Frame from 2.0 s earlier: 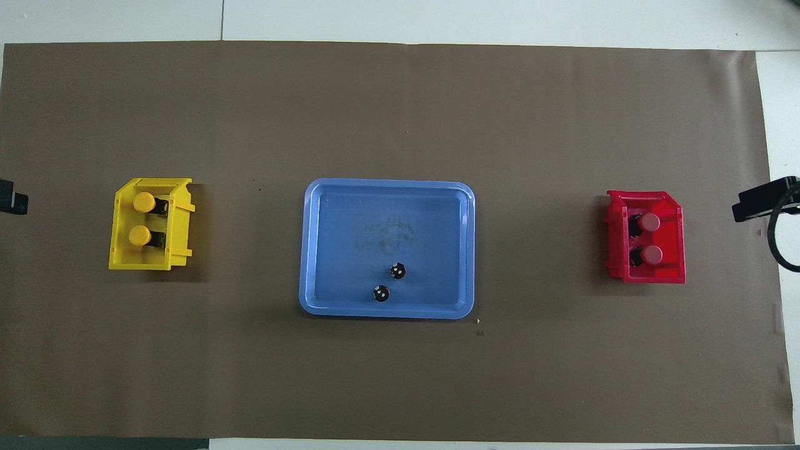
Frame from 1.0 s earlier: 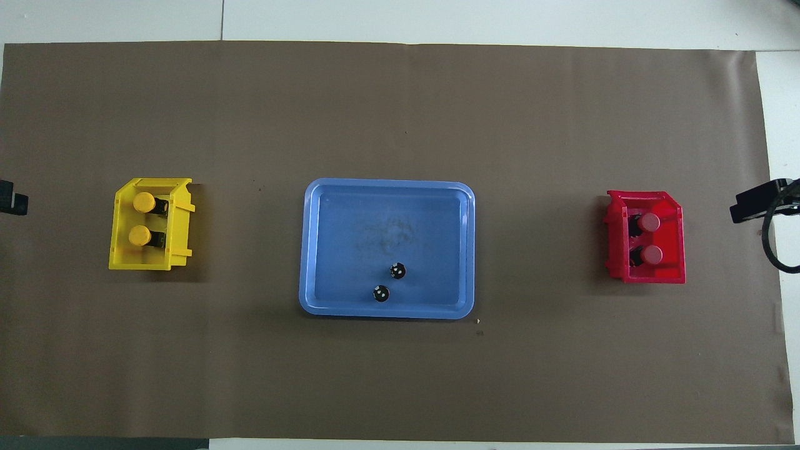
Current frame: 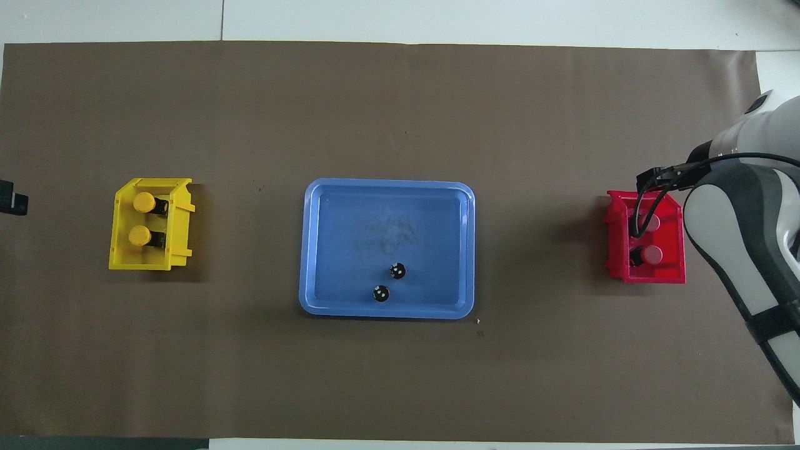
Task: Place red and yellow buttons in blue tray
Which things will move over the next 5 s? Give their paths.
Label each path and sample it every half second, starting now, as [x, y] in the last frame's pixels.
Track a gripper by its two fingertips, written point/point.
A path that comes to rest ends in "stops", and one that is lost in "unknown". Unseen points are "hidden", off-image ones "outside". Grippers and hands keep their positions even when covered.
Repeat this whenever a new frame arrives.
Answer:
red push button: [645, 224] [645, 224] [645, 224] [645, 224] [645, 224] [645, 224] [641, 205] [548, 192] [452, 199] hidden [409, 222]
robot's left gripper: [16, 205]/outside [15, 205]/outside [13, 206]/outside [13, 206]/outside [12, 206]/outside [11, 206]/outside [23, 207]/outside [108, 192]/[59, 194] [147, 185]/[109, 187] [155, 185]/[118, 186] [154, 191]/[116, 193]
robot's right gripper: [679, 184]/[641, 187] [666, 200]/[632, 203] [671, 208]/[638, 212] [666, 212]/[633, 216] [663, 216]/[632, 219] [664, 219]/[640, 222] [663, 199]/[642, 203] [543, 177]/[519, 178] [435, 208]/[413, 205] [423, 222]/[402, 219] [489, 192]/[438, 187]

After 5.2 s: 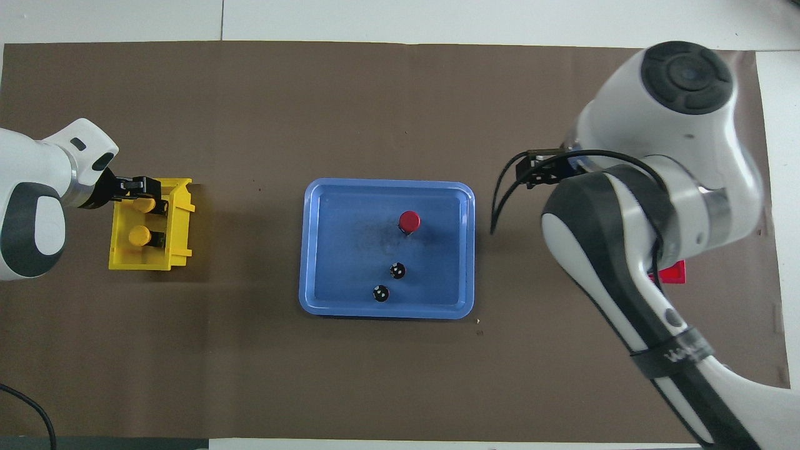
red push button: hidden [646, 255] [646, 255] [646, 255] [646, 255] [649, 253] [654, 240] [634, 209] [502, 199] hidden hidden
yellow push button: [150, 204] [150, 204] [120, 191] [195, 195] [322, 215] hidden hidden [371, 221] stops
robot's left gripper: [154, 192]/[117, 194] [160, 199]/[128, 202] [135, 194]/[114, 195] [191, 183]/[165, 187] [356, 226]/[335, 232] [369, 220]/[349, 226] [378, 215]/[355, 223] [325, 201]/[273, 208] [152, 182]/[95, 180] [136, 212]/[92, 210] [154, 228]/[114, 227]
robot's right gripper: [585, 182]/[529, 182] [677, 223]/[636, 228] [666, 237]/[636, 243] [666, 240]/[638, 246] [665, 247]/[638, 253] [657, 251]/[638, 255] [674, 233]/[653, 238] [660, 204]/[636, 208] [510, 187]/[487, 187] [465, 207]/[445, 206] [466, 215]/[446, 214]

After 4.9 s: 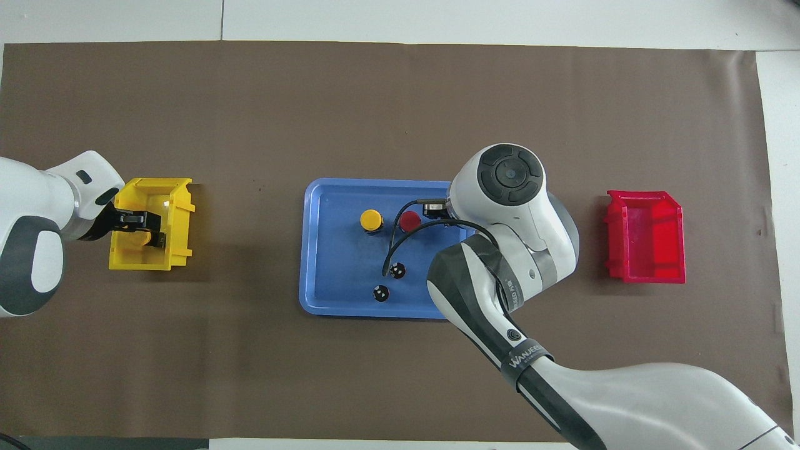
yellow push button: [146, 236] [146, 236] [146, 236] [146, 236] [145, 234] [152, 210] hidden hidden hidden [335, 224] [335, 224]
robot's left gripper: [152, 224]/[112, 223] [156, 231]/[117, 231] [156, 233]/[120, 233] [153, 237]/[120, 238] [150, 237]/[130, 238] [136, 203]/[112, 205] [308, 217]/[287, 222] [344, 228]/[325, 232] [339, 224]/[320, 229] [327, 217]/[279, 225] [261, 189]/[205, 195]
robot's right gripper: [465, 215]/[445, 214] [473, 213]/[443, 211] [561, 180]/[508, 171] [748, 194]/[680, 182] outside/[763, 204] outside/[757, 205] outside/[755, 205] stops

